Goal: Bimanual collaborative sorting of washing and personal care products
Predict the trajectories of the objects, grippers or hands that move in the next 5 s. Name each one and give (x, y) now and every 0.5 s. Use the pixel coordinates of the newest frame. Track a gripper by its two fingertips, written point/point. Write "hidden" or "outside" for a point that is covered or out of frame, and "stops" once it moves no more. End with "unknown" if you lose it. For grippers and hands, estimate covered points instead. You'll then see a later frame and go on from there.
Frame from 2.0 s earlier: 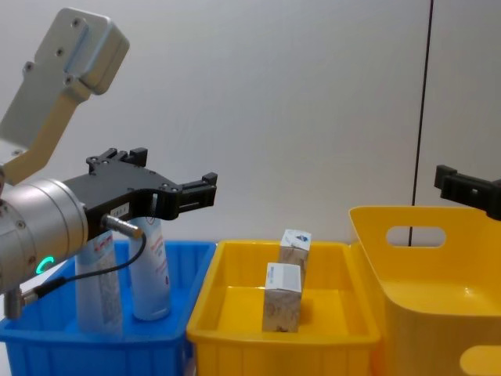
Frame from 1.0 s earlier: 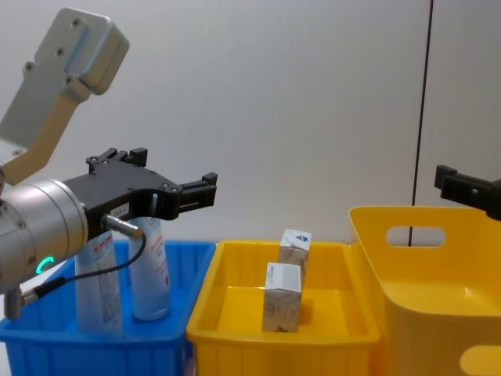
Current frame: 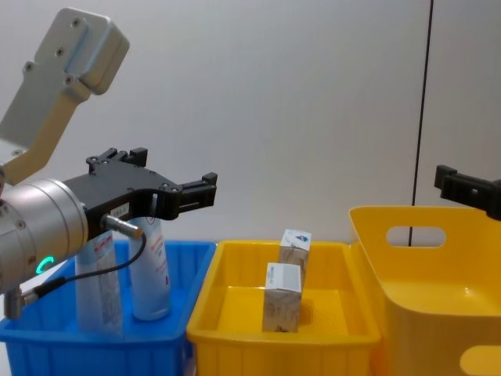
light blue and white tube: (98, 266) (98, 266) (98, 266) (98, 266) (98, 266) (98, 266) (98, 266) (98, 266) (97, 265) (96, 265) (94, 254)
left gripper: (211, 186)/(141, 159) (209, 185)/(139, 158) (190, 188)/(117, 162) (147, 198)/(69, 175) (132, 205)/(52, 182) (140, 218)/(63, 201) (130, 223)/(54, 208) (135, 232)/(61, 219) (129, 239)/(69, 230) (115, 243)/(78, 238) (107, 235)/(83, 231)

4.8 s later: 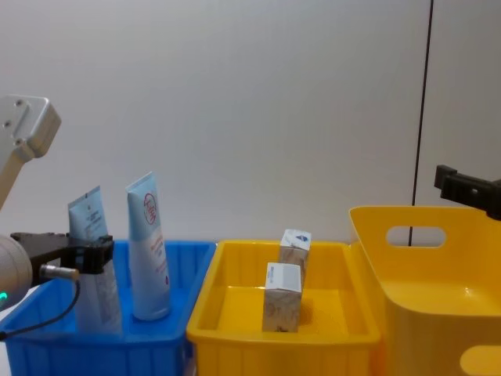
light blue and white tube: (95, 265) (93, 239) (91, 213) (88, 186) (96, 135) (140, 82) (200, 52) (262, 45) (301, 53) (314, 62) (318, 66)
left gripper: (107, 246)/(83, 243) (106, 218)/(84, 214) (105, 189)/(84, 184) (104, 161)/(85, 155) (112, 110)/(95, 105) (153, 54)/(137, 50) (211, 17)/(196, 15) (270, 5)/(257, 4) (308, 7)/(296, 4) (321, 15)/(309, 10) (325, 19)/(313, 13)
right gripper: (440, 177)/(499, 172) (440, 177)/(499, 172) (440, 177)/(499, 172) (440, 177)/(499, 172) (440, 177)/(499, 172) (440, 177)/(499, 172) (440, 177)/(499, 172) (440, 177)/(499, 172) (440, 177)/(499, 172) (438, 176)/(499, 172) (421, 166)/(486, 160)

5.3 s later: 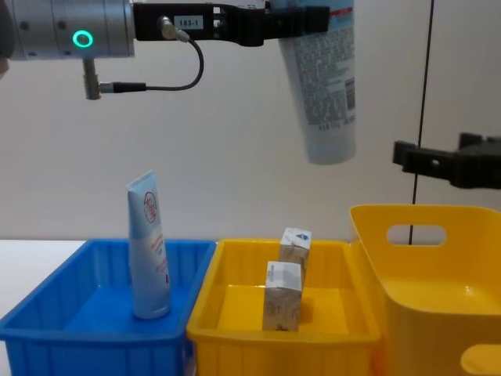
left gripper: (326, 20)/(313, 14) (326, 20)/(313, 14) (326, 20)/(313, 14) (326, 20)/(313, 14) (326, 20)/(313, 14) (326, 20)/(313, 14) (327, 20)/(314, 14) (328, 20)/(314, 14) (329, 20)/(314, 14) (333, 21)/(311, 10) (340, 24)/(304, 4)
right gripper: (398, 153)/(463, 144) (358, 117)/(414, 103) (331, 81)/(375, 61) (315, 62)/(354, 35) (307, 72)/(344, 42) (294, 90)/(331, 57) (288, 91)/(313, 70) (290, 87)/(305, 76) stops

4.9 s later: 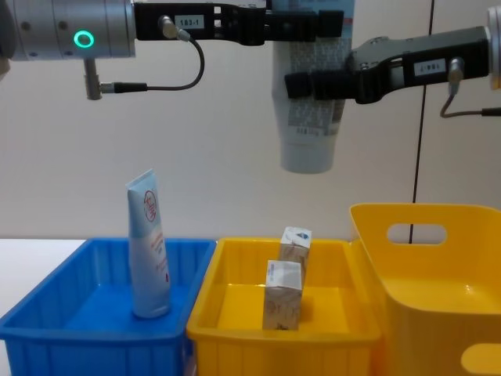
light blue and white tube: (311, 75) (323, 64) (365, 66) (403, 86) (432, 98) (460, 116) (483, 148) (499, 179) (484, 185) (471, 196) (474, 245)
left gripper: (340, 23)/(305, 4) (341, 25)/(304, 4) (341, 25)/(304, 4) (325, 27)/(284, 7) (290, 37)/(243, 20) (249, 59)/(198, 41) (236, 78)/(184, 60) (224, 94)/(171, 77) stops
right gripper: (288, 86)/(304, 76) (300, 72)/(315, 63) (341, 74)/(357, 67) (378, 99)/(395, 92) (408, 118)/(426, 110) (438, 134)/(457, 127) (464, 163)/(481, 157) (484, 191)/(499, 186) (465, 198)/(485, 193) (447, 198)/(474, 191) (430, 201)/(490, 189)

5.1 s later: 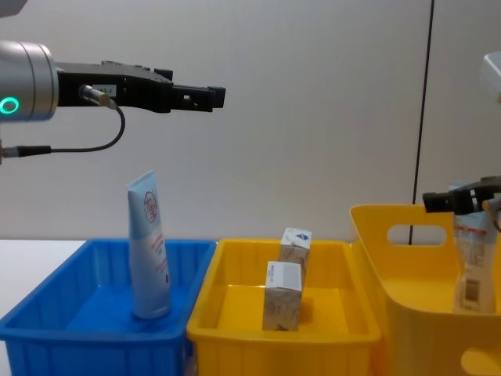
light blue and white tube: (474, 255) (481, 256) (491, 257) (488, 258) stops
right gripper: (427, 202)/(493, 188) (423, 195)/(491, 180) (417, 181)/(483, 166) (395, 165)/(458, 148) (361, 168)/(420, 149) (326, 196)/(381, 176) (292, 224)/(342, 202) (264, 248)/(308, 226) (247, 264)/(286, 242) (242, 271)/(279, 249) (243, 282)/(280, 260)

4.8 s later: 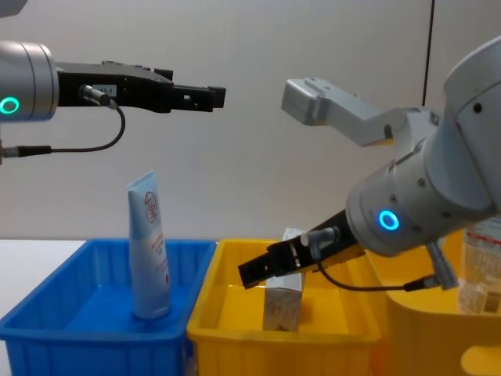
white soap box: (282, 298) (282, 298) (282, 298) (282, 298) (281, 299) (277, 299) (275, 301) (275, 301) (277, 289) (279, 278) (281, 269)
right gripper: (243, 276)/(279, 255) (243, 291)/(280, 267) (241, 300)/(278, 276) (238, 304)/(276, 280) (244, 304)/(276, 284) (253, 303)/(276, 289) (258, 302)/(278, 291) (258, 302)/(278, 291) (262, 286)/(282, 275) (266, 269)/(287, 259) (269, 256)/(290, 247)

